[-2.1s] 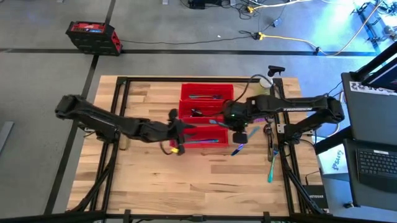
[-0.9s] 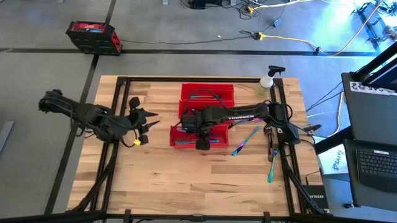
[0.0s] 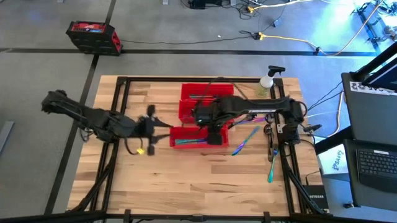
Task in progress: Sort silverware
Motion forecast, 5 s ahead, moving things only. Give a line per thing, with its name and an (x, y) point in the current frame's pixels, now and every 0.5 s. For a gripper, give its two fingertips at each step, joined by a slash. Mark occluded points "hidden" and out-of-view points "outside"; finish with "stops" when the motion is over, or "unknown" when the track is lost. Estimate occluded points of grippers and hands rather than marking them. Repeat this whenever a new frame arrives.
robot's left gripper: (173, 127)/(173, 133) (201, 145)/(201, 151) (211, 154)/(211, 160) stops
robot's right gripper: (210, 129)/(211, 125) (229, 137)/(229, 133) (246, 140)/(247, 136) (248, 133)/(248, 133) (249, 134)/(249, 134) (248, 136)/(248, 136) (248, 135)/(248, 135) (248, 136)/(248, 136) (244, 142)/(244, 142) (243, 148)/(243, 148) (240, 153)/(240, 153)

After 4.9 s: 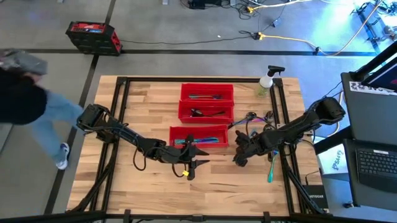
iridescent knife: (244, 146) (241, 151) (231, 162) (223, 171) (220, 174) (220, 175) (218, 176) (217, 176) (216, 177) (214, 174) (212, 172)
robot's left gripper: (209, 155)/(210, 160) (209, 154)/(210, 159) (207, 158)/(208, 163) (194, 191)/(193, 195) (193, 196)/(192, 200) (212, 187)/(212, 187) (211, 190)/(211, 190) (205, 187)/(205, 187) (203, 188)/(203, 188) (202, 184)/(202, 184) (199, 179)/(199, 179)
robot's right gripper: (241, 151)/(241, 151) (235, 163)/(235, 163) (223, 175)/(223, 175) (204, 187)/(204, 187) (201, 188)/(202, 184) (222, 186)/(222, 182) (230, 180)/(230, 174) (232, 175)/(232, 163) stops

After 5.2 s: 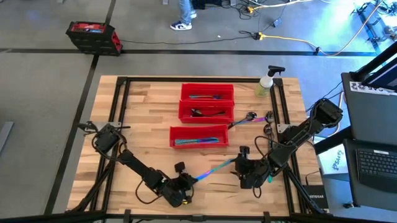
iridescent knife: (212, 171) (206, 177) (202, 182) (202, 182) (203, 182) (203, 182) (203, 182) (203, 182) (204, 182) (206, 182) (202, 179)
robot's left gripper: (196, 182)/(196, 182) (191, 189)/(191, 189) (188, 192)/(188, 192) (188, 192)/(188, 192) (188, 192)/(188, 192) (188, 192)/(188, 192) (187, 192)/(187, 192) (187, 191)/(187, 191) (192, 192)/(192, 192) (207, 178)/(207, 178) (202, 161)/(202, 161)
robot's right gripper: (230, 172)/(230, 163) (220, 176)/(218, 167) (214, 178)/(213, 169) (216, 181)/(213, 172) (220, 176)/(216, 164) (218, 176)/(215, 167) (218, 175)/(216, 169) (217, 172)/(217, 170) (217, 173)/(216, 171) (218, 176)/(217, 174) (216, 182)/(215, 180)

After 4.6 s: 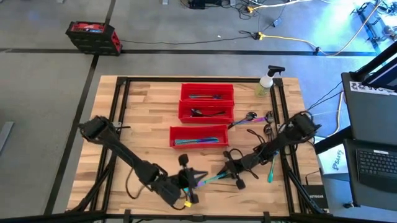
iridescent knife: (206, 181) (201, 178) (195, 173) (189, 158) (193, 143) (198, 135) (199, 135) stops
robot's left gripper: (207, 173)/(207, 173) (201, 162)/(201, 162) (196, 169)/(196, 169) (187, 169)/(187, 169) (191, 179)/(191, 179) (193, 180)/(193, 180) (176, 165)/(176, 165) (177, 164)/(177, 164) (177, 164)/(177, 164) (179, 162)/(179, 162) (184, 139)/(184, 139)
robot's right gripper: (218, 178)/(217, 176) (214, 182)/(213, 179) (205, 172)/(204, 169) (201, 157)/(201, 154) (207, 139)/(207, 137) (211, 134)/(211, 132) (209, 134)/(209, 131) (209, 136)/(209, 133) (210, 142)/(210, 134) (236, 125)/(237, 117) (247, 119)/(246, 111)

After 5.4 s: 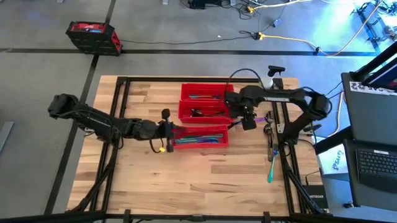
dark metal spoon: (243, 120) (243, 120) (243, 120) (243, 120) (245, 119) (245, 112) (235, 104) (222, 99) (216, 99) (210, 99) (206, 99)
robot's left gripper: (187, 129)/(187, 129) (185, 122)/(185, 122) (182, 125)/(182, 125) (182, 125)/(182, 125) (182, 125)/(182, 125) (182, 124)/(182, 124) (186, 121)/(186, 121) (189, 106)/(191, 111) (188, 99)/(191, 106) stops
robot's right gripper: (245, 121)/(243, 114) (243, 120)/(242, 114) (246, 121)/(245, 117) (247, 120)/(246, 118) (251, 121)/(250, 120) (260, 120)/(260, 120) (237, 102)/(237, 101) (224, 96)/(224, 96) (216, 94)/(216, 94) (209, 93)/(209, 93) (208, 96)/(208, 95)

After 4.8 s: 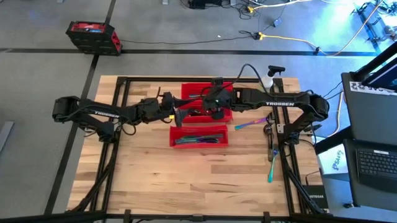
dark metal spoon: (206, 99) (206, 99) (206, 100) (205, 100) (205, 100) (205, 100) (205, 100) (204, 102) (205, 106) (206, 112) (208, 114)
robot's left gripper: (190, 101)/(194, 108) (191, 98)/(194, 105) (190, 98)/(193, 103) (191, 99)/(193, 103) (191, 100)/(192, 102) (191, 99)/(192, 102) (191, 100)/(192, 100) (192, 101)/(192, 101) (193, 105)/(193, 105) (195, 115)/(195, 115) (195, 115)/(195, 115)
robot's right gripper: (207, 95)/(207, 95) (208, 96)/(208, 96) (208, 96)/(208, 96) (207, 96)/(207, 95) (206, 96)/(206, 96) (206, 96)/(206, 96) (206, 96)/(206, 96) (205, 99)/(205, 98) (203, 107)/(203, 96) (198, 114)/(197, 99) (200, 115)/(199, 99)

